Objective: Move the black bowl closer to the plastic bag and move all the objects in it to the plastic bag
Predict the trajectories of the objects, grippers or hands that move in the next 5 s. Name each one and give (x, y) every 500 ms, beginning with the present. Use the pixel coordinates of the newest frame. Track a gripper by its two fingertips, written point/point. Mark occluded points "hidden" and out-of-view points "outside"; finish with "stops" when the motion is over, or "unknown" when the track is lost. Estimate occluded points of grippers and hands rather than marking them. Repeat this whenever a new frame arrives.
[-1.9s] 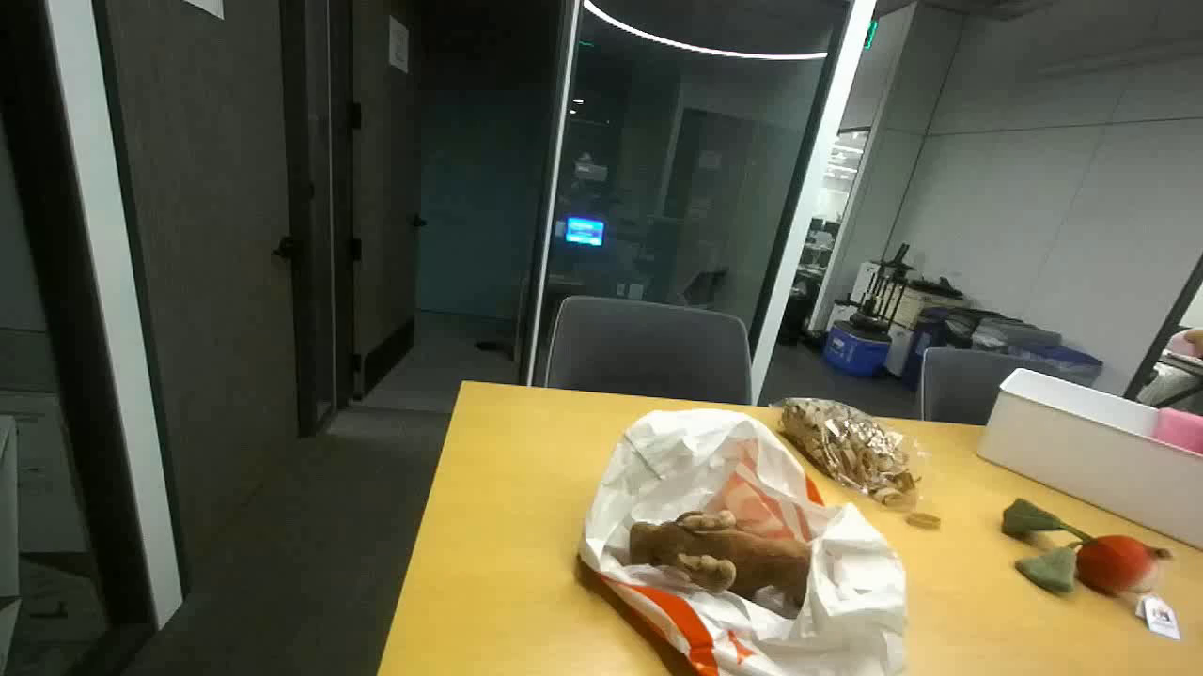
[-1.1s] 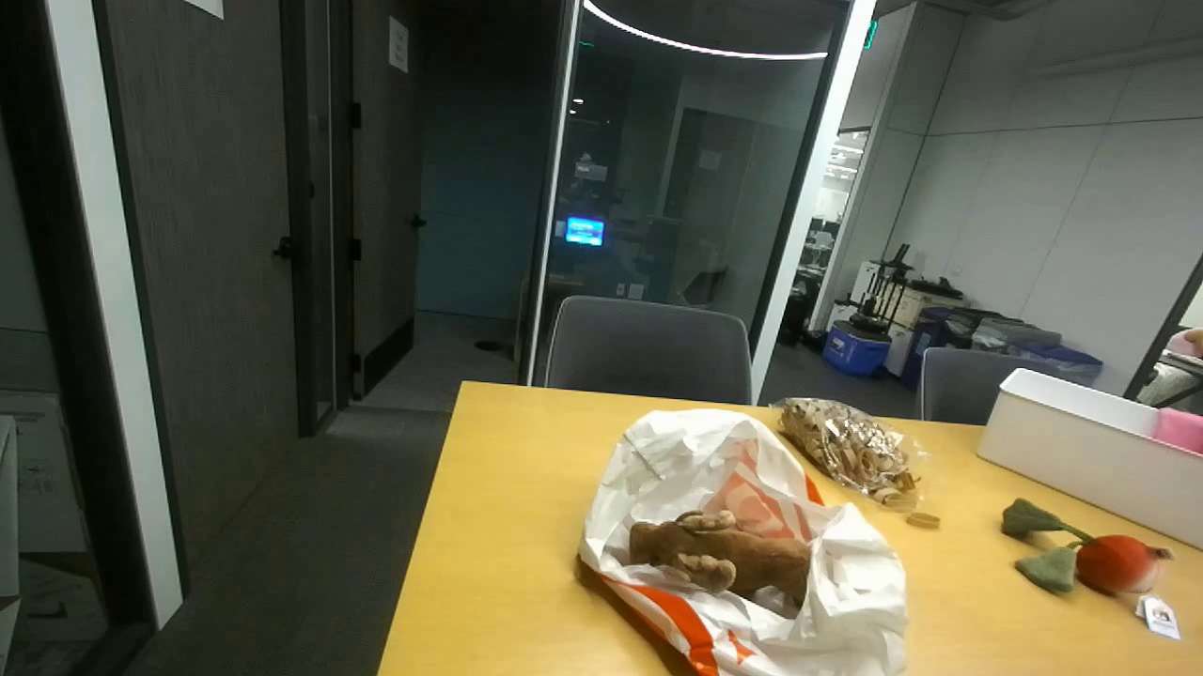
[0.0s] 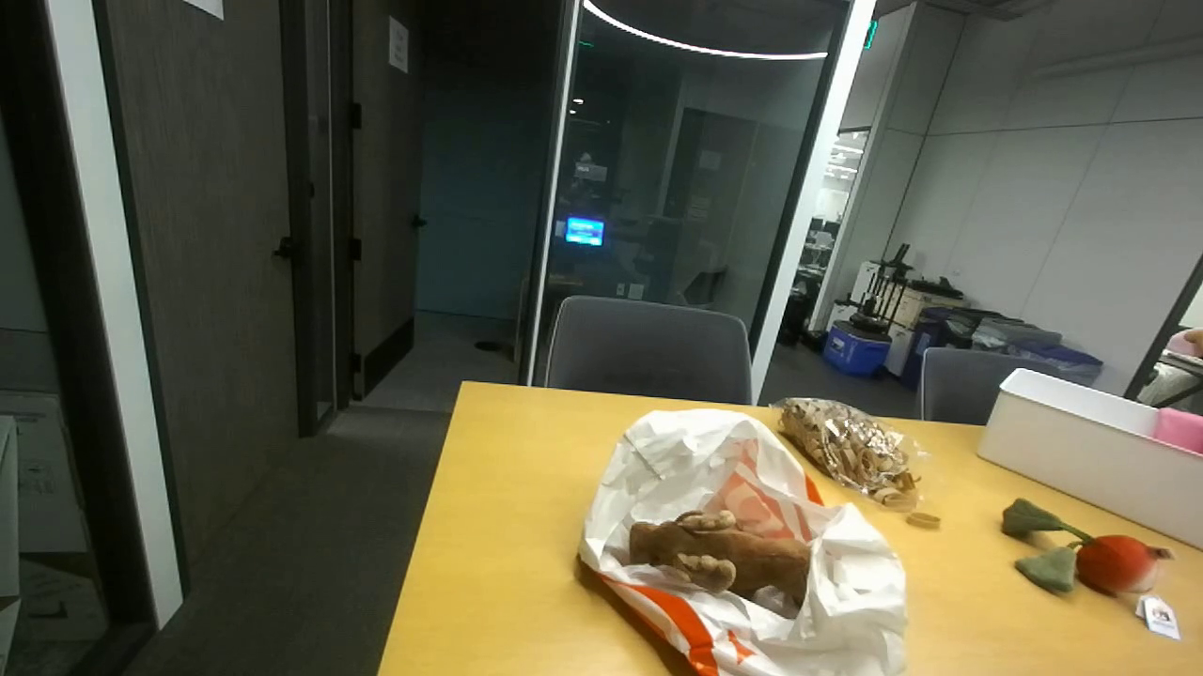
black bowl: hidden hidden hidden hidden hidden hidden hidden hidden hidden (1188, 653) (1156, 649)
gripper: outside outside outside outside outside outside outside outside outside (1156, 653)/(1149, 650) (1110, 662)/(1104, 661)

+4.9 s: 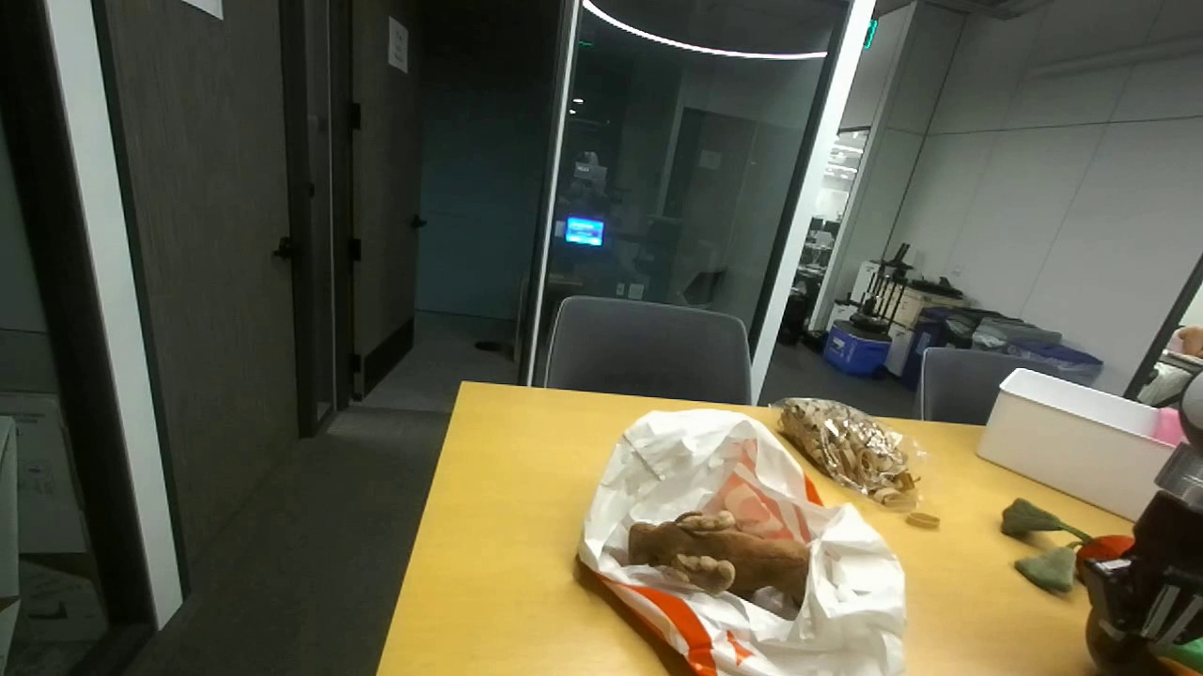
black bowl: (1164, 650) (1105, 642) (1052, 635) (1022, 629) (1002, 623) stops
green toy fruit: (1165, 653) (1096, 636) (1033, 619) (996, 606) (971, 598) (968, 595) (968, 595) (968, 595) (984, 605) (991, 608) (995, 584)
orange toy fruit: (1177, 674) (1116, 665) (1061, 658) (1026, 653) (1001, 650) stops
gripper: (1115, 660)/(1108, 658) (1054, 654)/(1048, 653) (998, 641)/(993, 641) (953, 631)/(947, 632) (967, 633)/(934, 641) (1041, 585)/(975, 580) (1046, 578)/(968, 561) (1031, 586)/(950, 571) (1045, 612)/(960, 596) (1027, 617)/(959, 603) (1027, 608)/(958, 590)

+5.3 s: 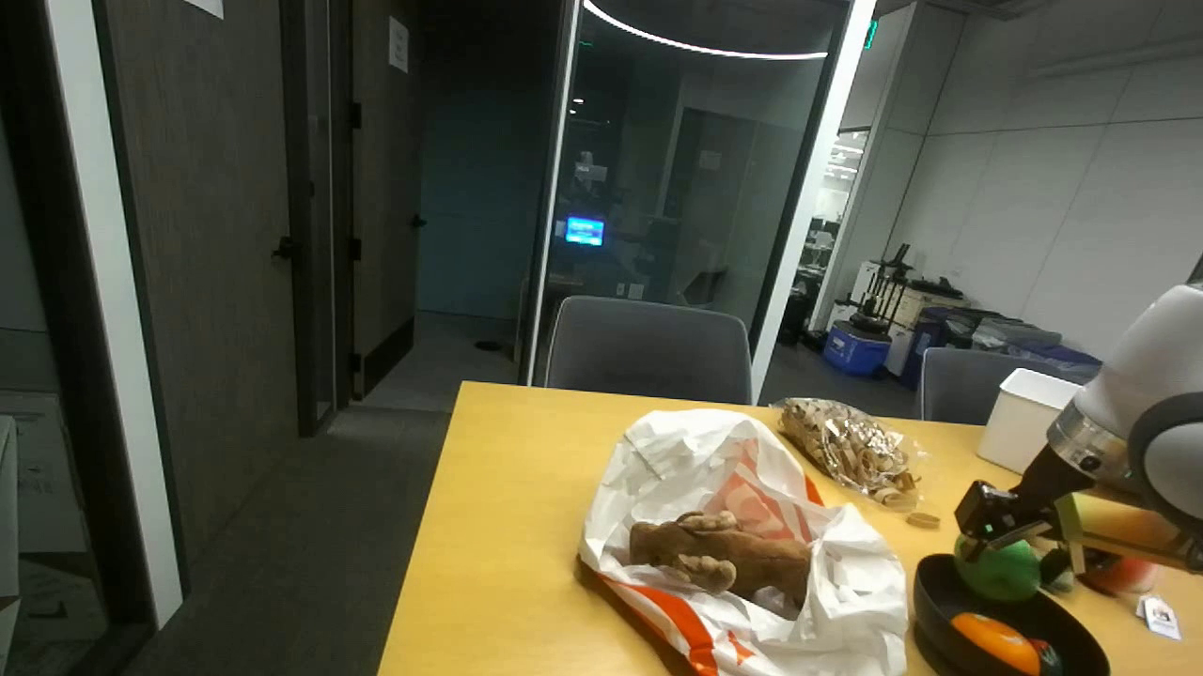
green toy fruit: (998, 565) (975, 489) (931, 452) (858, 475) (798, 481) (772, 473) (742, 511) (726, 505) stops
gripper: (1035, 575)/(967, 558) (1035, 493)/(971, 481) (971, 446)/(915, 440) (896, 486)/(844, 495) (825, 472)/(777, 498) (809, 446)/(762, 471) (818, 448)/(761, 472) (932, 481)/(866, 491) (1011, 552)/(934, 550) (1022, 586)/(941, 574) (1021, 611)/(939, 594)

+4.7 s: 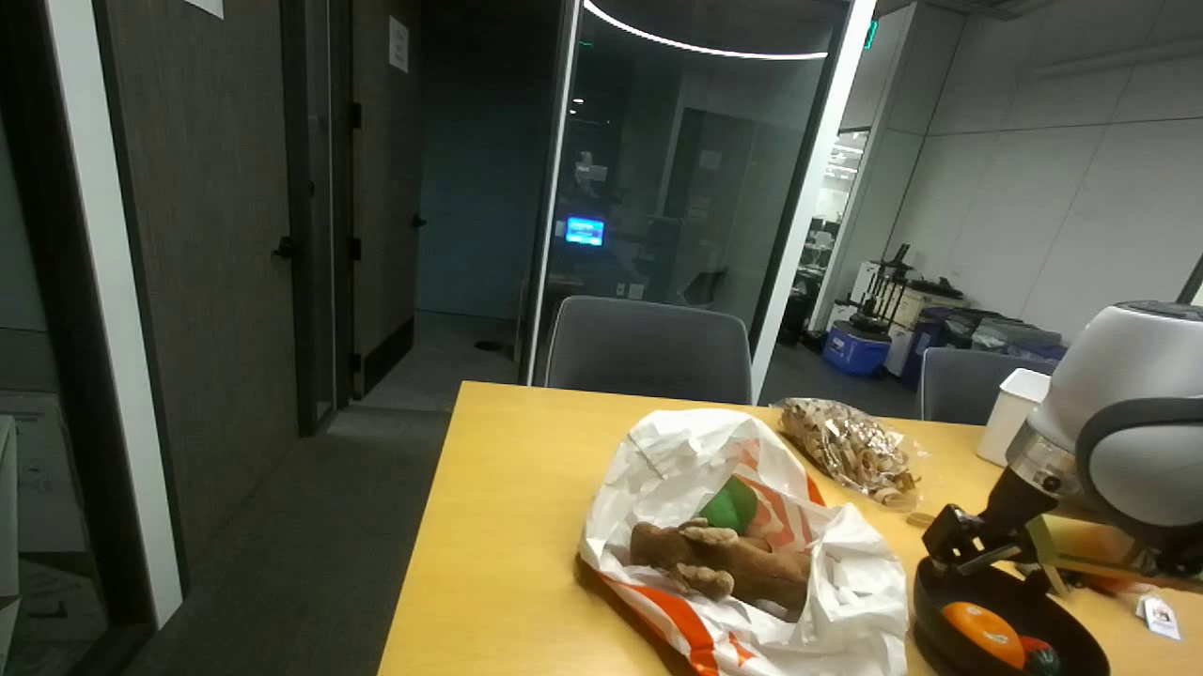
orange toy fruit: (983, 637) (986, 638) (1009, 652) (1011, 652) (1011, 652) (1013, 652) (1011, 628) (1001, 570) (990, 512) (951, 482) (877, 486)
red toy strawberry: (1032, 655) (1032, 655) (1032, 646) (1026, 643) (1024, 642) (1024, 642) (1021, 641) (1014, 638) (1006, 635) stops
gripper: (1019, 598)/(938, 583) (1025, 618)/(943, 601) (1004, 630)/(962, 621) (1016, 631)/(969, 620) (1077, 628)/(982, 605) (1072, 647)/(977, 627) (1043, 662)/(969, 645) (1043, 634)/(970, 617) (1058, 526)/(989, 509) (984, 471)/(925, 464) (896, 495)/(841, 504)

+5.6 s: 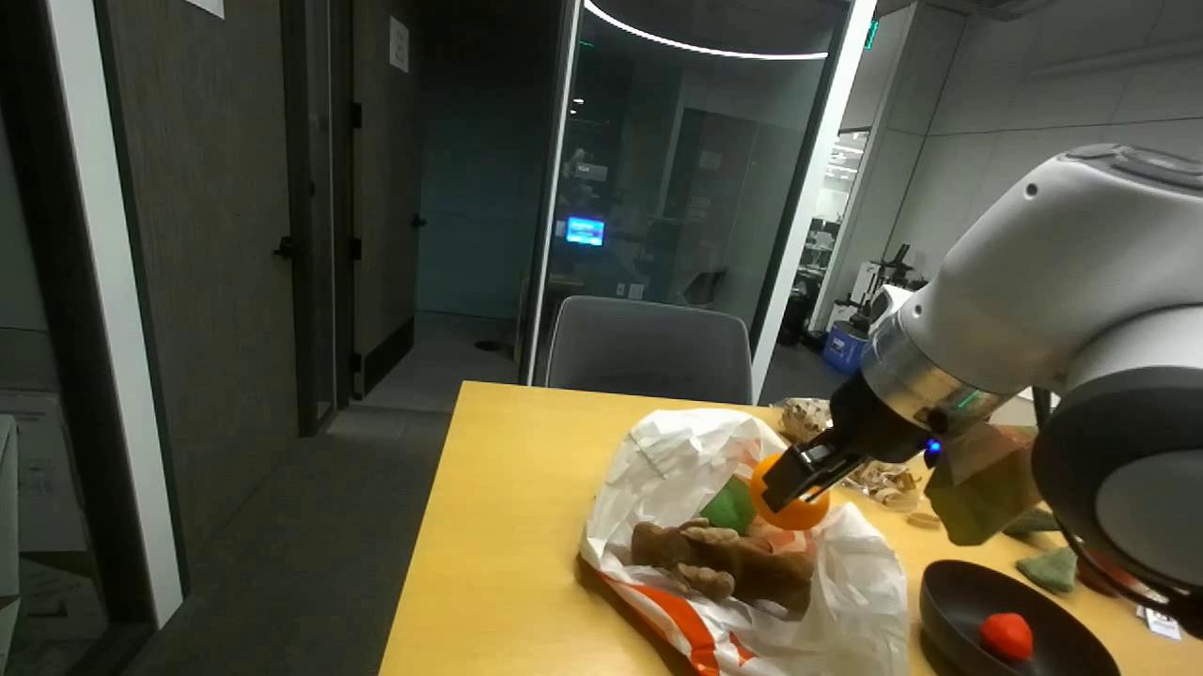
orange toy fruit: (789, 490) (785, 505) (782, 520) stops
red toy strawberry: (1006, 637) (1006, 637) (1006, 637) (1006, 637) (1006, 637) (1006, 637) (1006, 637) (1006, 637) (1004, 635) (1007, 618) (1017, 516)
gripper: (818, 478)/(770, 501) (804, 478)/(758, 500) (818, 487)/(758, 507) (939, 536)/(869, 531) (1018, 588)/(936, 563) (1034, 591)/(952, 547) (1043, 609)/(957, 570) (1054, 640)/(964, 603) (1035, 644)/(976, 621) (1026, 631)/(982, 614) (1047, 526)/(1003, 513)

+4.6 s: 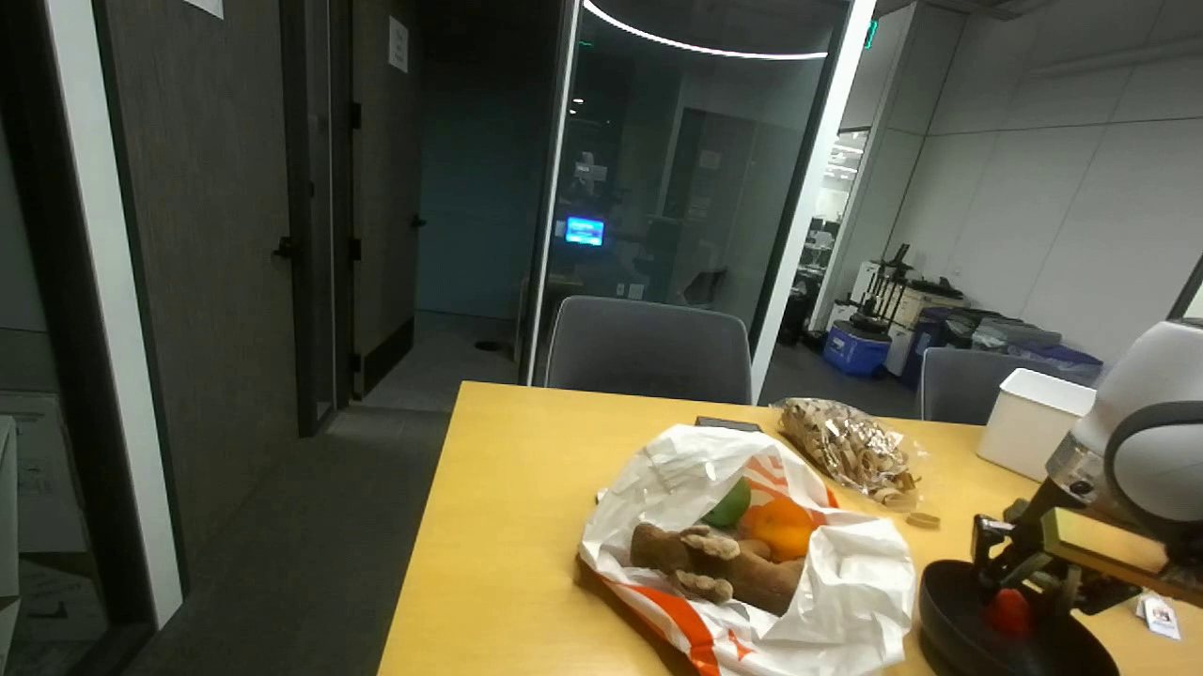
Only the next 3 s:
red toy strawberry: (1008, 612) (1012, 497) (906, 462) (829, 462) (799, 468) (784, 550) (786, 552)
gripper: (1028, 618)/(984, 601) (1040, 501)/(997, 490) (930, 457)/(891, 458) (836, 462)/(801, 473) (815, 459)/(783, 471) (810, 495)/(759, 511) (877, 468)/(807, 473)

